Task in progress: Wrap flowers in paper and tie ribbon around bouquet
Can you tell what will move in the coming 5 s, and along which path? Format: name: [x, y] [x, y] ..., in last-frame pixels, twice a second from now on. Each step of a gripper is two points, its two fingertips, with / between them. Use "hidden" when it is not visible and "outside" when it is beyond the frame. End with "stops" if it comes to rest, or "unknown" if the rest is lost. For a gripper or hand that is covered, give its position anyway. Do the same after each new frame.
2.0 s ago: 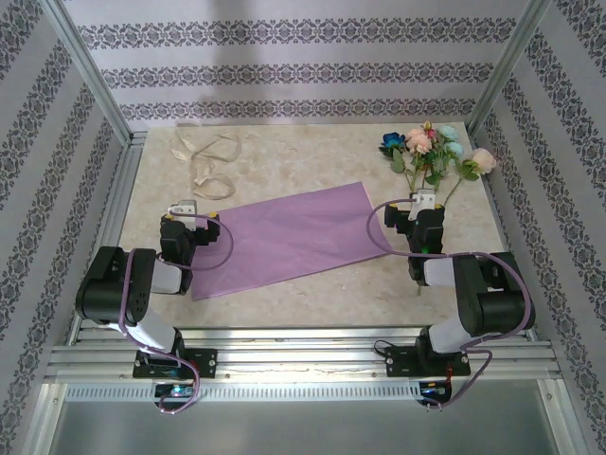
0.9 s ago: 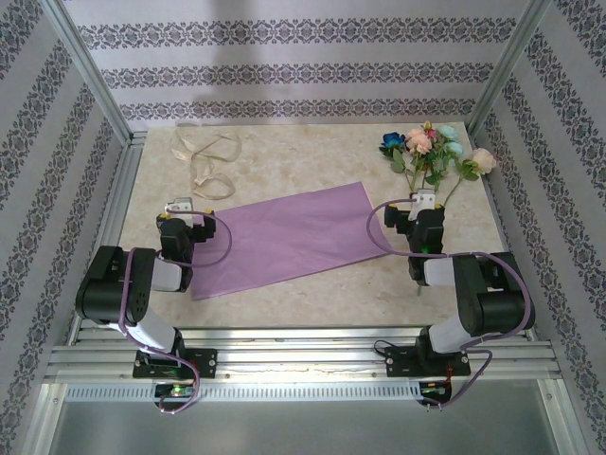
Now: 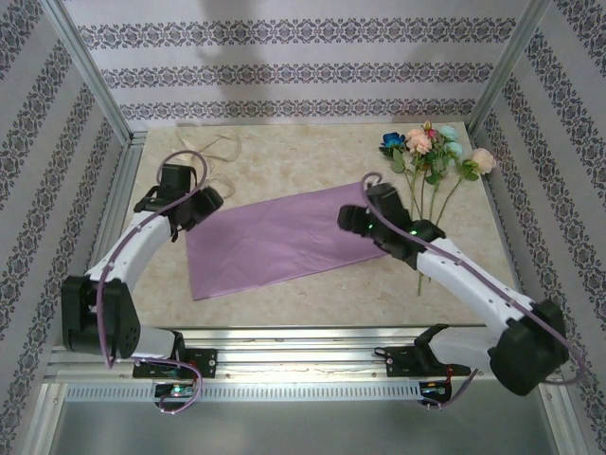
purple and pink wrapping paper: [284, 240] [284, 240] [289, 230] [293, 224] [293, 224] [306, 206] stops
robot's left gripper: [198, 214]/[215, 201] [229, 245]/[231, 244] [259, 249]/[259, 248] [232, 236]/[235, 233] [208, 253]/[216, 245] [219, 263]/[231, 255] [212, 245]/[215, 242] [203, 251]/[205, 249] [203, 249]/[205, 247] [209, 255]/[217, 244] [223, 240]/[230, 225]
robot's right gripper: [346, 213]/[369, 218] [330, 252]/[340, 255] [325, 194]/[338, 200] [313, 195]/[328, 196] [271, 273]/[285, 265] [288, 254]/[301, 248] [253, 261]/[269, 249] [244, 260]/[253, 253] [248, 255]/[250, 254] [249, 253]/[250, 252] [250, 247]/[252, 247]

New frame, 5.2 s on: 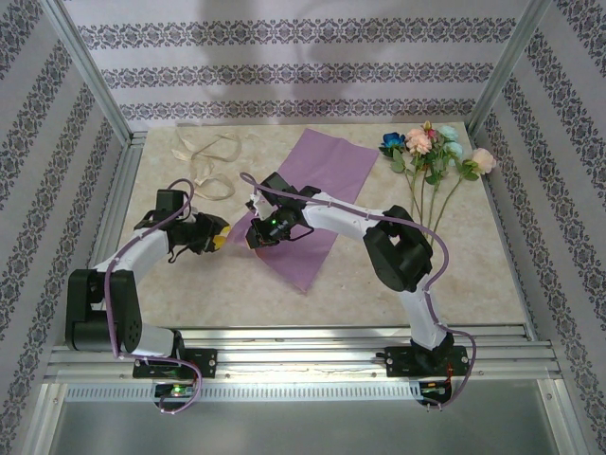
robot's right gripper: [250, 247]/[252, 246] [250, 246]/[253, 246] [249, 248]/[259, 247] [240, 253]/[257, 244] [240, 245]/[253, 239] [241, 245]/[257, 236] [237, 243]/[255, 234] [242, 245]/[254, 239] [242, 241]/[257, 235] stops

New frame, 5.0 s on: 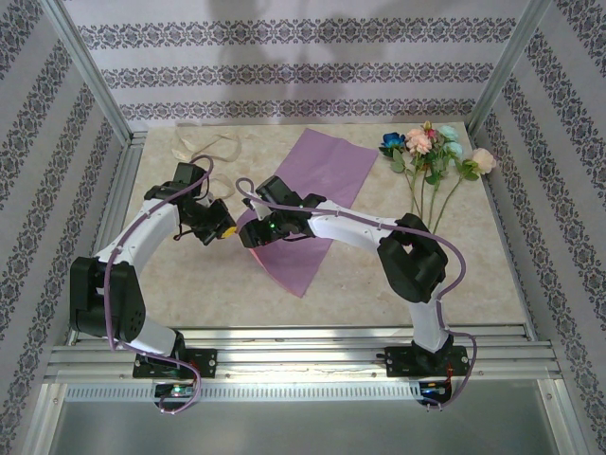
purple and pink wrapping paper: [308, 209] [308, 209] [307, 212] [321, 217] [326, 215] [331, 201] [319, 215] [311, 224] [307, 228] [302, 232] [297, 241]
robot's left gripper: [234, 230]/[234, 230] [234, 229]/[234, 229] [225, 227]/[235, 216] [276, 241]/[276, 241] [287, 248]/[287, 248] [248, 230]/[248, 230] [262, 227]/[262, 227] [267, 248]/[267, 248] [266, 243]/[266, 243] [249, 254]/[249, 254] [266, 239]/[266, 239]
robot's right gripper: [244, 240]/[255, 236] [251, 236]/[252, 236] [271, 232]/[271, 232] [322, 235]/[322, 235] [363, 236]/[363, 236] [386, 283]/[387, 283] [372, 255]/[384, 260] [344, 260]/[352, 263] [331, 257]/[343, 262] [320, 264]/[332, 267] [334, 241]/[348, 247]

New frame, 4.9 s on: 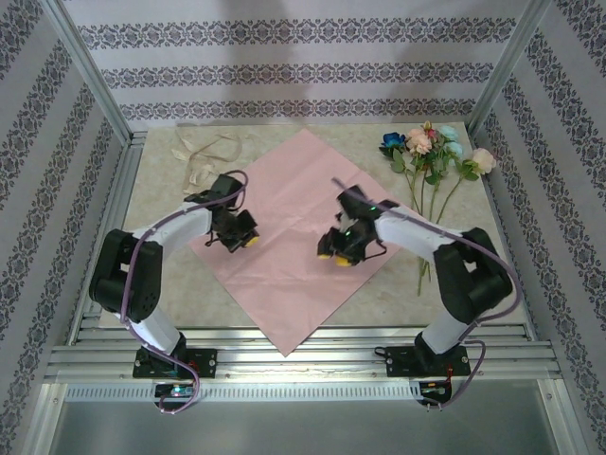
peach multi-bloom flower: [416, 181] [416, 181] [415, 181] [412, 182] [410, 183] [384, 169] [312, 158] [289, 176] [287, 182] stops
deep pink rose: [424, 174] [424, 174] [424, 174] [424, 174] [423, 174] [397, 161] [338, 150] [329, 171] [329, 176] stops
robot's left gripper: [254, 240]/[254, 240] [278, 260]/[278, 260] [275, 264]/[275, 264] [275, 256]/[275, 256] [276, 253]/[276, 253] [270, 271]/[270, 271] stops
robot's right gripper: [321, 257]/[335, 262] [411, 189]/[423, 196] [411, 193]/[420, 197] [404, 202]/[413, 205] [406, 205]/[407, 205] [421, 165]/[421, 165] [316, 171]/[316, 171] [283, 201]/[290, 203] [328, 189]/[345, 190] [348, 216]/[361, 214] [345, 217]/[347, 217]

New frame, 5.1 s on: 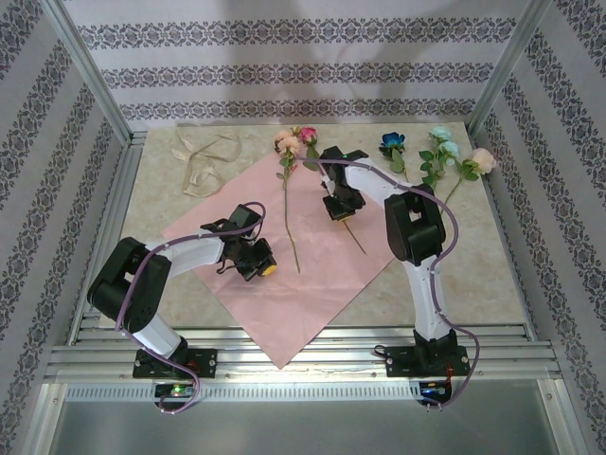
deep pink rose: [326, 177] [314, 178] [303, 180] stops
pale blush rose: [459, 194] [459, 194] [459, 194] [459, 194] [458, 194] [456, 194] [465, 178] [372, 157] [301, 175] [290, 182] [290, 182]
robot's right gripper: [343, 218]/[343, 218] [314, 216]/[314, 216] [338, 201]/[352, 202] [435, 195]/[448, 199] [443, 199]/[455, 203] [444, 203]/[448, 205] [453, 195]/[453, 195] [374, 156]/[374, 156] [285, 190]/[289, 191] [327, 165]/[345, 168] [419, 194]/[432, 198]

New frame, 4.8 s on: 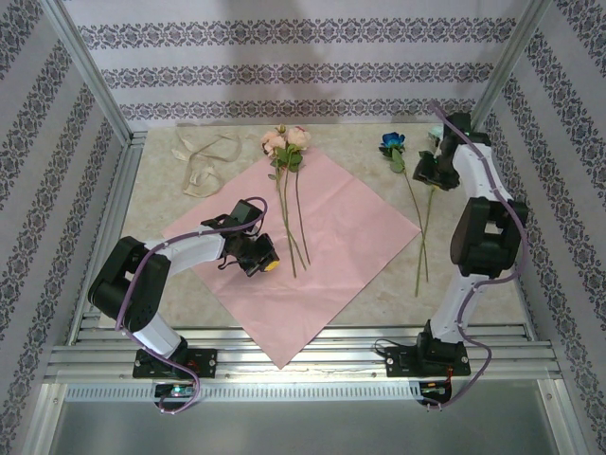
light blue flower: [433, 188] [433, 188] [433, 188] [424, 173] [368, 131] [347, 147] [326, 163] [310, 175] stops
robot's right gripper: [418, 179]/[432, 184] [421, 199]/[433, 201] [425, 200]/[433, 202] [437, 181]/[437, 181] [351, 163]/[352, 163] [315, 184]/[316, 184] [305, 183]/[305, 183] [321, 173]/[338, 178] [408, 195]/[424, 200] [409, 202]/[415, 203] [415, 201]/[416, 201]

